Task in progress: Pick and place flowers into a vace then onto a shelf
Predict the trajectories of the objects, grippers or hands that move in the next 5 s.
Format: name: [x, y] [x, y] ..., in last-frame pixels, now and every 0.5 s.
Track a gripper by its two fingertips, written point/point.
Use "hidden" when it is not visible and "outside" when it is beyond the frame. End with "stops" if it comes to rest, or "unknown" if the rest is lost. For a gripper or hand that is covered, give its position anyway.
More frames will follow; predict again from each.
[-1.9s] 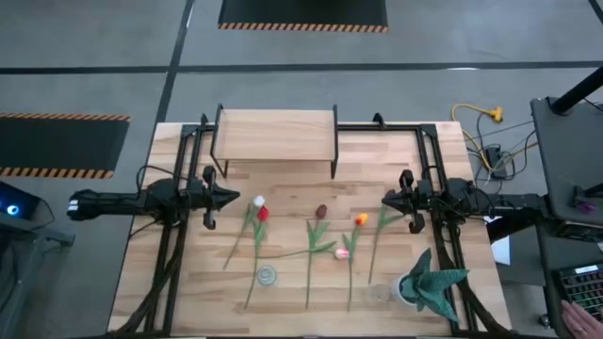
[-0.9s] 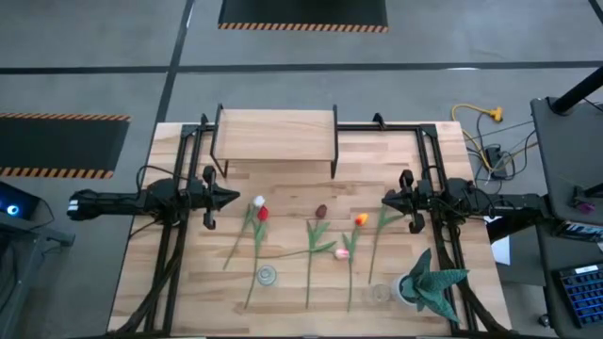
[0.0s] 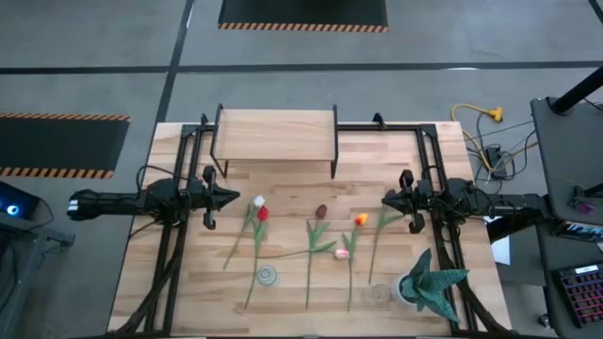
robot's right gripper: [382, 201]/[382, 201] [382, 201]/[382, 201] [382, 196]/[382, 196] [390, 166]/[390, 166] [388, 165]/[386, 166] [377, 171]/[382, 171] [380, 203]/[390, 204] [381, 213]/[391, 214] [375, 216]/[385, 216] [378, 217]/[385, 217] [382, 217]/[382, 217]

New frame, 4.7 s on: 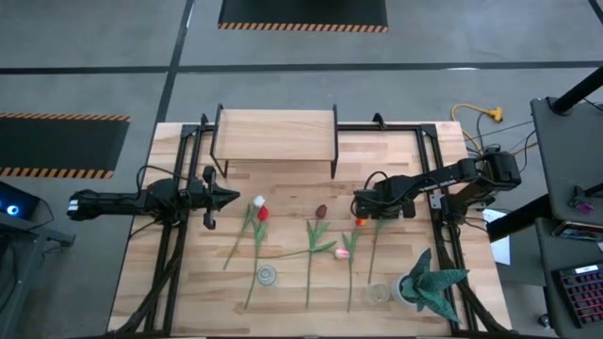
black tulip: [378, 231] [383, 231] [378, 205] [378, 205] [378, 205] [378, 215] [380, 238] [378, 253] [373, 264] [368, 275] [368, 276]
robot's right gripper: [380, 217]/[384, 217] [381, 215]/[381, 215] [376, 190]/[376, 190] [380, 165]/[381, 165] [374, 180]/[374, 179] [384, 222]/[384, 222] [382, 251]/[382, 251] [379, 257]/[379, 257] [378, 274]/[378, 274] [366, 284]/[366, 284] [365, 282]/[365, 282]

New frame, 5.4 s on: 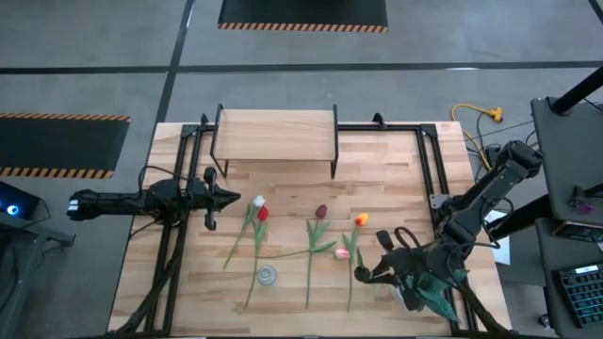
robot's right gripper: [364, 281]/[364, 281] [365, 282]/[362, 273] [379, 274]/[372, 258] [376, 229]/[375, 217] [365, 193]/[368, 188] [357, 180]/[362, 179] [347, 202]/[357, 204] [353, 214]/[366, 216] [352, 226]/[366, 227] [350, 230]/[362, 230] [354, 234]/[363, 234]

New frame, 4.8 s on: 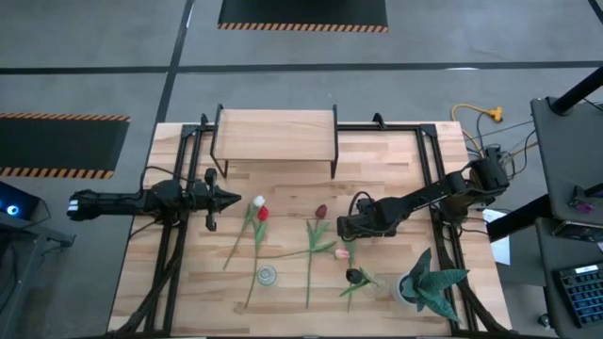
orange-yellow tulip: [351, 256] [354, 255] [358, 255] [360, 247] [359, 214] [363, 180] [390, 187] [416, 203] [425, 229] [413, 245] [402, 257]
robot's right gripper: [352, 234]/[364, 234] [359, 233]/[362, 233] [360, 232]/[360, 232] [353, 220]/[354, 220] [352, 190]/[352, 190] [369, 157]/[369, 157] [385, 157]/[385, 157] [418, 191]/[418, 191] [428, 223]/[428, 222] [414, 242]/[413, 242] [401, 259]/[400, 259]

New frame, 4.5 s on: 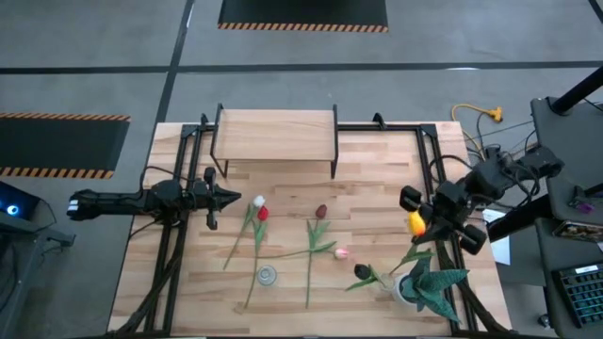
orange-yellow tulip: [413, 245] [402, 257] [393, 266] [389, 267] [383, 267] [377, 268] stops
robot's right gripper: [414, 242]/[413, 242] [401, 259]/[400, 259] [392, 269]/[392, 269] [389, 268]/[385, 265] [397, 269]/[386, 259] [389, 266]/[378, 252] [405, 244]/[391, 228] [396, 220]/[388, 204] [384, 207]/[376, 194] [385, 209]/[379, 200] [387, 208]/[386, 208]

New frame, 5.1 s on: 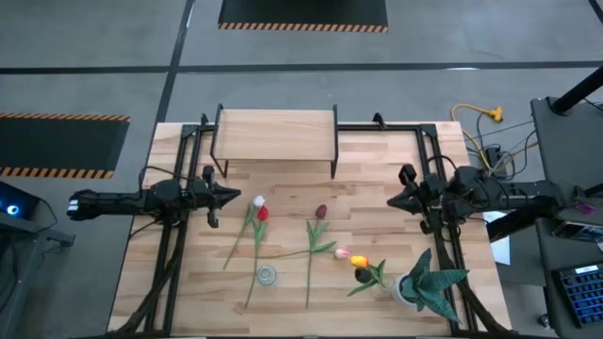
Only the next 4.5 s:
robot's left gripper: [241, 194]/[241, 194] [234, 184]/[234, 184] [237, 176]/[235, 181] [249, 157]/[252, 165] [244, 177]/[252, 182] [241, 197]/[250, 202] [241, 215]/[249, 220] [240, 221]/[248, 226] [237, 222]/[243, 226] [243, 224]/[244, 224]
robot's right gripper: [387, 203]/[387, 203] [388, 193]/[388, 193] [386, 192]/[386, 192] [386, 201]/[386, 201] [385, 201]/[385, 201] [389, 197]/[389, 197] [395, 196]/[395, 196] [402, 199]/[402, 199] [402, 193]/[402, 193] [401, 193]/[401, 193]

